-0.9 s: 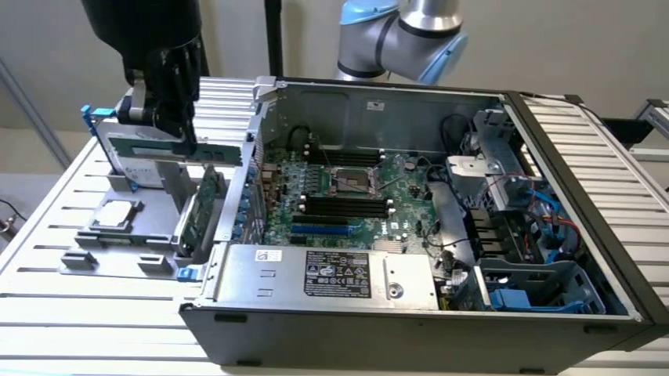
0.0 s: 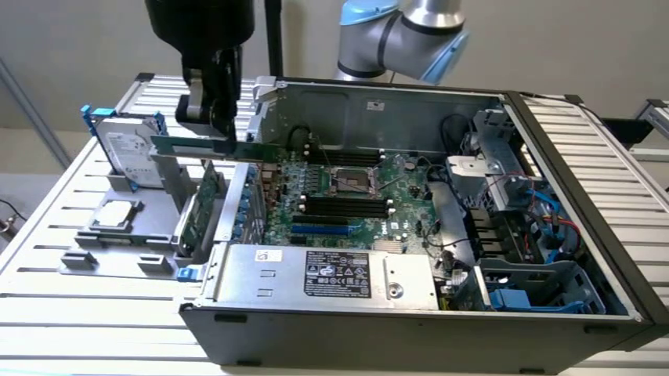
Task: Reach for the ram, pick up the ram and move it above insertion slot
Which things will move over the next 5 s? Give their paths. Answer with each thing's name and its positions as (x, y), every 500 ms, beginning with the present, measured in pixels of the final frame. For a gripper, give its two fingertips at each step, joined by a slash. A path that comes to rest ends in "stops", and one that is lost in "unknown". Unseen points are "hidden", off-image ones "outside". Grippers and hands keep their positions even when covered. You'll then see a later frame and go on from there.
green RAM stick: (215, 149) (236, 147) (254, 143) (269, 139) (282, 134) (295, 129) (309, 124) (322, 119) (338, 116) (350, 114) (355, 114)
gripper: (234, 147)/(234, 149) (254, 145)/(254, 147) (272, 142)/(272, 144) (286, 137)/(286, 139) (299, 132)/(299, 134) (312, 127)/(312, 129) (324, 123)/(324, 124) (338, 118)/(338, 120) (352, 115)/(352, 117) (363, 114)/(363, 115) (368, 112)/(368, 114)

